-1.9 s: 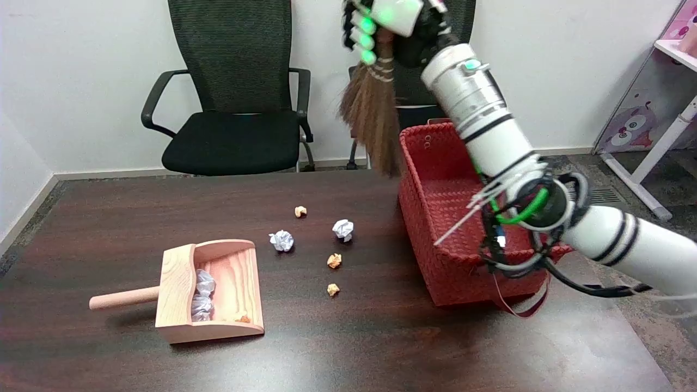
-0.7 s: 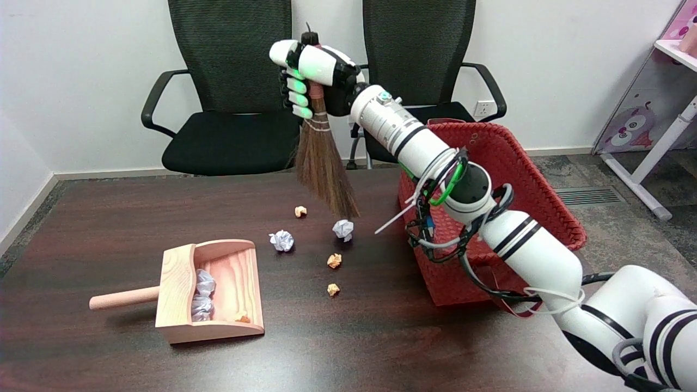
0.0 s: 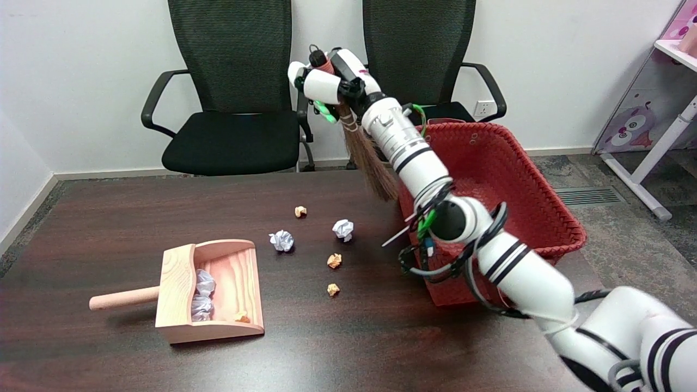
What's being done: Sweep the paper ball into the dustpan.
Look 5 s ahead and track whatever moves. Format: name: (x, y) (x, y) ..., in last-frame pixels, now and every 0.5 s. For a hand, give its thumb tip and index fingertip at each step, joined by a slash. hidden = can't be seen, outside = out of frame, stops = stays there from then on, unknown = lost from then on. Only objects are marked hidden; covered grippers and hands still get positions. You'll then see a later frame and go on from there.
straw hand broom: (355, 131) (351, 156) (348, 172) (329, 193) (321, 214) (321, 234) (313, 240) (295, 223) (307, 189) (331, 161) (362, 160)
white crumpled paper ball: (282, 241) (282, 241) (282, 241) (282, 241) (282, 241) (282, 241) (282, 241) (267, 252) stops
white crumpled paper ball: (343, 230) (343, 230) (343, 230) (343, 230) hidden hidden hidden (308, 246) stops
small orange paper ball: (334, 260) (334, 260) (334, 260) (334, 260) hidden hidden hidden (279, 283) stops
small orange paper ball: (332, 290) (332, 290) (332, 290) (332, 290) (332, 290) (332, 290) (323, 293) (309, 297) stops
white five-fingered robot hand: (294, 76)/(306, 85) (295, 99)/(306, 108) (285, 118)/(298, 122) (267, 147)/(280, 148) (257, 170)/(271, 170) (254, 188)/(268, 189) (260, 174)/(269, 189) (278, 140)/(274, 157) (307, 103)/(300, 119) (327, 80)/(321, 97) (323, 97)/(326, 112)

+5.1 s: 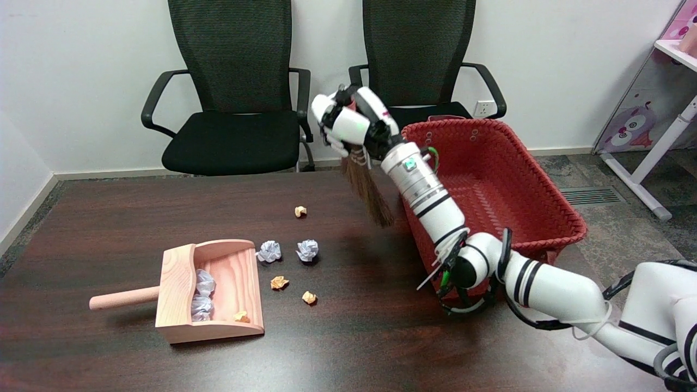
straw hand broom: (365, 166) (348, 207) (327, 232) (293, 238) (264, 234) (254, 186) (282, 148) (322, 161) (326, 188) (322, 217) (311, 240)
white crumpled paper ball: (269, 252) (269, 252) (269, 252) (253, 256) (241, 261) stops
white crumpled paper ball: (307, 250) (307, 250) (307, 250) (280, 269) (263, 281) stops
small orange paper ball: (309, 297) (309, 297) (309, 297) (298, 300) (292, 302) stops
white five-fingered robot hand: (319, 106)/(325, 120) (291, 160)/(302, 166) (260, 196)/(272, 198) (237, 187)/(246, 197) (223, 167)/(223, 183) (261, 95)/(249, 111) (307, 52)/(293, 66) (319, 76)/(312, 94) (304, 109)/(304, 123) (285, 141)/(291, 150) (260, 171)/(271, 174)

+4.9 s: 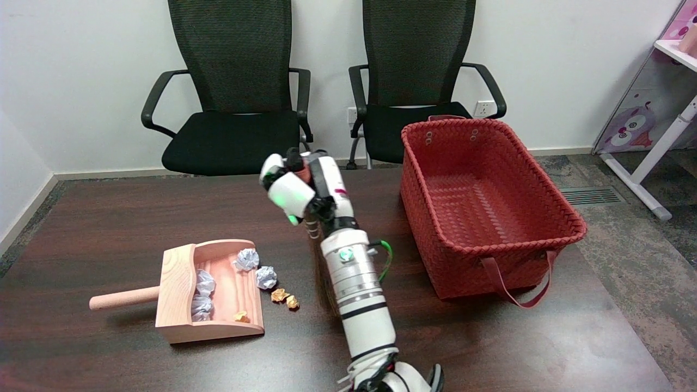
straw hand broom: (318, 240) (283, 240) (268, 248) (258, 257) (263, 274) (276, 282) (283, 267) (284, 244) (300, 215) (348, 215) (345, 236)
white crumpled paper ball: (266, 278) (266, 278) hidden hidden hidden (261, 278) (252, 281) (235, 286) (222, 290) stops
small orange paper ball: (279, 295) (279, 295) hidden hidden hidden hidden hidden hidden (241, 295) stops
small orange paper ball: (292, 302) (292, 302) hidden hidden hidden (301, 306) (294, 305) (283, 304) (274, 303) stops
white five-fingered robot hand: (269, 167)/(280, 171) (222, 189)/(236, 185) (196, 206)/(211, 201) (183, 214)/(198, 209) (206, 217)/(219, 213) (246, 211)/(247, 217) (278, 189)/(270, 201) (301, 164)/(289, 175) (321, 137)/(306, 148) (331, 140)/(326, 156) (297, 177)/(302, 189)

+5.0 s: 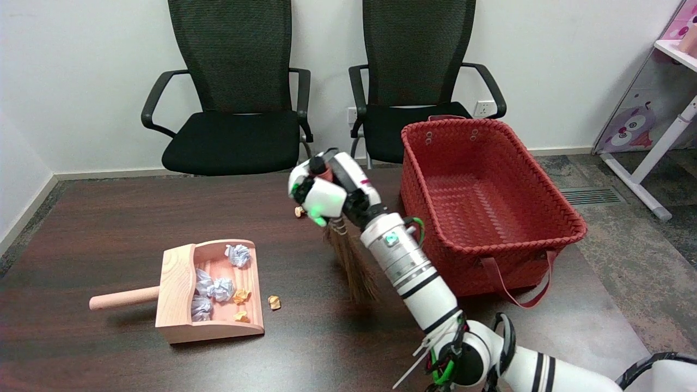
straw hand broom: (345, 236) (318, 244) (300, 253) (289, 261) (270, 278) (250, 261) (228, 235) (227, 212) (250, 192) (273, 170) (291, 163)
white crumpled paper ball: (237, 255) (237, 255) (237, 255) (237, 255) (237, 255) hidden hidden hidden (215, 267) stops
small orange paper ball: (274, 303) (274, 303) (274, 303) (274, 303) hidden hidden (231, 302) stops
orange paper scrap: (242, 317) (242, 317) (242, 317) (242, 317) (242, 317) (232, 316) (219, 315) (213, 315) stops
white five-fingered robot hand: (297, 177)/(302, 189) (259, 216)/(271, 214) (233, 232)/(247, 226) (215, 233)/(229, 229) (230, 204)/(228, 217) (243, 169)/(234, 184) (256, 133)/(242, 146) (255, 103)/(242, 117) (237, 92)/(230, 109) (219, 98)/(220, 115) (226, 109)/(234, 123)

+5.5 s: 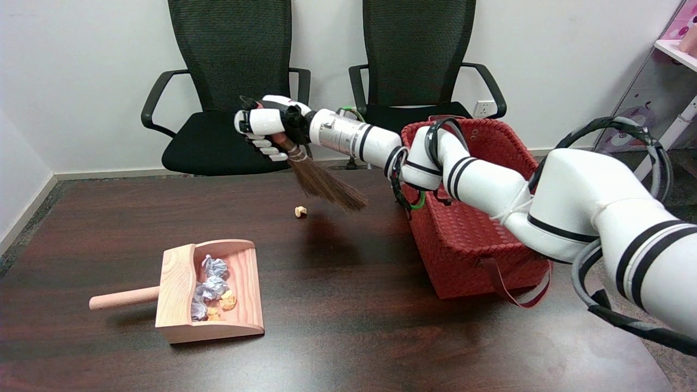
straw hand broom: (308, 163) (303, 170) (298, 181) (289, 201) (274, 195) (272, 180) (294, 152) (300, 163) (297, 192) (278, 219) (255, 234)
small pale orange paper ball: (301, 211) (301, 211) (301, 211) hidden hidden (261, 252) (261, 252) (261, 252) (261, 252) (261, 252) (242, 270)
white five-fingered robot hand: (240, 122)/(251, 133) (236, 126)/(247, 138) (233, 134)/(242, 147) (229, 145)/(234, 158) (225, 120)/(226, 135) (222, 100)/(222, 116) (227, 96)/(235, 112) (231, 121)/(241, 133) (227, 155)/(238, 166) (211, 173)/(219, 186) (198, 167)/(200, 182)

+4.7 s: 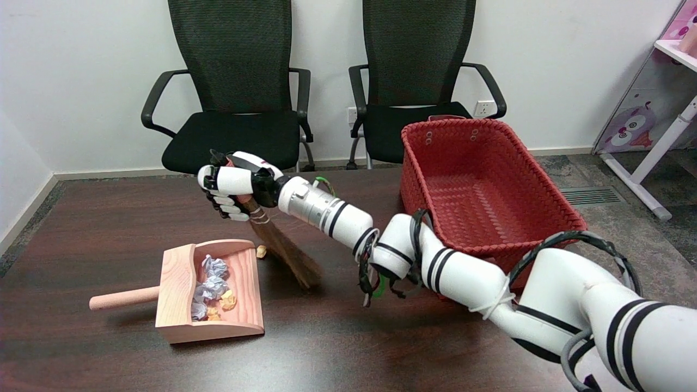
straw hand broom: (269, 229) (246, 237) (223, 201) (259, 136) (329, 128) (375, 136) (389, 152) (389, 158) (389, 161) (393, 166) (396, 175)
white crumpled paper ball: (215, 287) (213, 290) (213, 290) (213, 290) (213, 290) (213, 290) (213, 290) (213, 290) (213, 290) (233, 283) (313, 255)
small orange paper ball: (228, 295) (228, 295) (228, 295) (228, 295) (228, 295) (228, 295) (228, 295) (228, 295) (228, 295) (254, 287) (357, 254)
small orange paper ball: (228, 303) (228, 303) (228, 303) (228, 303) (228, 303) (228, 303) (228, 303) (228, 303) (228, 303) (249, 297) (337, 274)
small pale orange paper ball: (261, 252) (229, 282) (234, 285) (234, 285) (234, 285) (234, 285) (234, 285) (234, 285) (234, 285) (251, 277) (317, 244)
orange paper scrap: (213, 315) (213, 315) (213, 315) (213, 315) (213, 315) (213, 315) (213, 315) (213, 315) (213, 315) (220, 315) (248, 316)
white five-fingered robot hand: (204, 179)/(211, 193) (194, 159)/(193, 175) (215, 98)/(205, 115) (257, 26)/(246, 47) (325, 28)/(315, 47) (374, 49)/(364, 63) (388, 66)/(379, 83) (389, 74)/(379, 90) (393, 76)/(382, 91) (399, 83)/(388, 98) (400, 95)/(390, 110)
human hand: outside outside outside outside outside outside outside outside outside (193, 261)/(211, 271) (212, 273)/(232, 278)

